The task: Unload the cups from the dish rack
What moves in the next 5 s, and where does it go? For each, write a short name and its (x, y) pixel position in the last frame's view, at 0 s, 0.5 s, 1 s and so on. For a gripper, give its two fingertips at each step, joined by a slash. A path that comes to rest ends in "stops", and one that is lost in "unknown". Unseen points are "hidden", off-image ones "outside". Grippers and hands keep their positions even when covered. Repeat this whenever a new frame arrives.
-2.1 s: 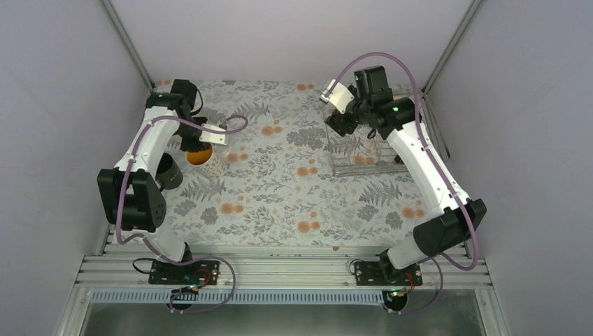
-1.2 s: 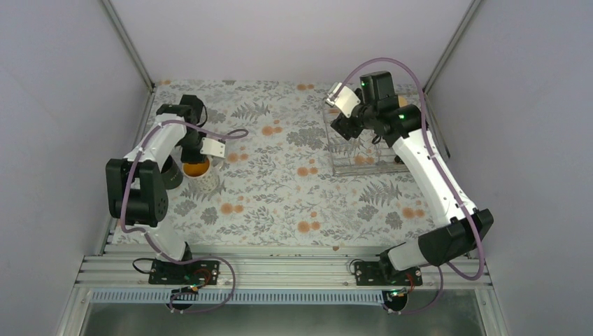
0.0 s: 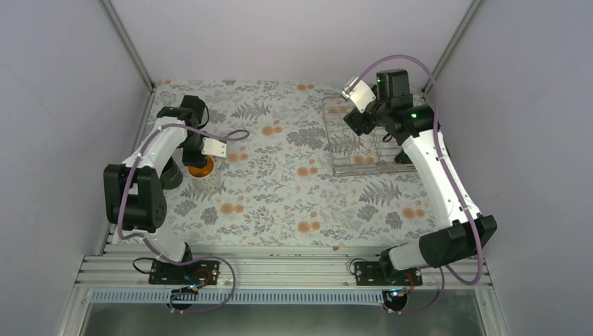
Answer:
yellow mug: hidden (396, 113) (396, 113) (395, 113) (394, 113) (394, 111) (387, 98) (347, 77) (309, 86) (287, 97) (278, 101)
robot's left gripper: (203, 152)/(202, 167) (207, 119)/(209, 144) (189, 86)/(214, 110) (171, 80)/(204, 94) (176, 86)/(207, 100) (182, 88)/(210, 102) (209, 71)/(234, 91) (241, 83)/(261, 111) (259, 83)/(274, 114) (263, 76)/(277, 104) (271, 85)/(274, 93)
robot's right gripper: (346, 118)/(365, 98) (372, 104)/(392, 90) (389, 114)/(407, 104) (405, 126)/(420, 116) (400, 130)/(411, 121) (402, 124)/(404, 123) (400, 105)/(402, 104) (347, 86)/(348, 84) (307, 108)/(307, 106) (288, 122)/(288, 120) (279, 123)/(278, 122)

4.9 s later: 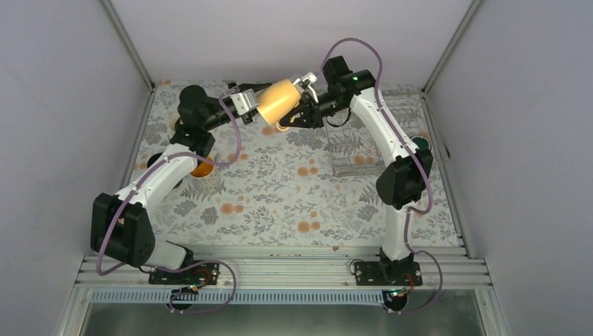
yellow mug: (278, 101) (275, 99) (271, 106) (242, 85) (213, 83) (209, 100) (219, 120) (219, 127) stops
robot's left gripper: (270, 85)/(275, 95) (269, 82)/(271, 86) (263, 88)/(264, 91) (226, 68)/(228, 70) (199, 67)/(201, 70) (201, 89)/(202, 91) (214, 110)/(215, 112) (215, 120)/(216, 122) (210, 118)/(217, 129) (205, 70)/(222, 95) (221, 80)/(243, 106)
robot's right gripper: (280, 124)/(279, 123) (278, 123)/(275, 117) (290, 125)/(291, 109) (303, 132)/(304, 113) (317, 145)/(322, 118) (332, 150)/(344, 122) (354, 152)/(371, 126) (369, 146)/(390, 121) (391, 131)/(417, 111) (405, 142)/(429, 129) (411, 146)/(428, 127)

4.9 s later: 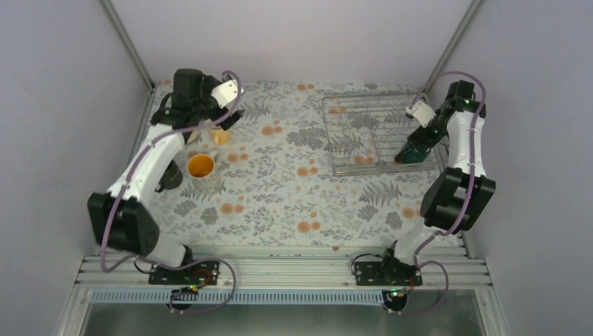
dark green mug: (413, 150) (413, 150) (413, 150) (412, 149) (408, 140) (384, 103) (334, 111) (305, 110) (295, 109) (291, 106) (290, 110)
robot's left gripper: (223, 85)/(242, 110) (214, 70)/(240, 93) (213, 68)/(239, 90) (217, 72)/(242, 95) (224, 74)/(248, 97) (255, 73)/(270, 101) (277, 84)/(279, 109) (283, 84)/(281, 109) (294, 92)/(289, 110) (294, 95)/(294, 97) (294, 106)/(294, 108)
robot's right gripper: (410, 146)/(430, 127) (410, 156)/(417, 137) (407, 152)/(409, 134) (401, 150)/(401, 142) (397, 133)/(398, 131) (372, 90)/(373, 88) (327, 95)/(327, 91) (298, 95)/(298, 92) (289, 91)/(289, 88) (288, 89)/(289, 85) (295, 107)/(302, 76)

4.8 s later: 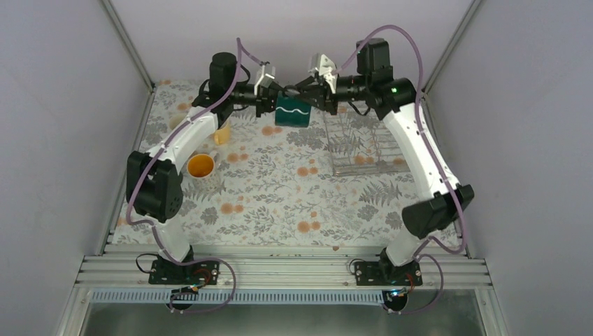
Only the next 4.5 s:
dark green mug: (293, 110) (283, 110) (267, 110) (244, 137) (255, 154) (258, 154) stops
robot's left gripper: (295, 99)/(295, 100) (286, 102)/(286, 104) (265, 99)/(265, 100) (244, 125)/(244, 127) (257, 144)/(256, 146) (260, 144)/(260, 145) (266, 125)/(266, 149) (208, 97)/(234, 120) (193, 158)/(223, 169) (181, 164)/(214, 170)
robot's right gripper: (295, 97)/(297, 88) (299, 104)/(310, 71) (330, 135)/(342, 101) (348, 167)/(362, 134) (364, 179)/(383, 144) (371, 185)/(393, 150) (369, 185)/(389, 152) (356, 173)/(379, 147) (370, 171)/(401, 166) (368, 170)/(398, 166)

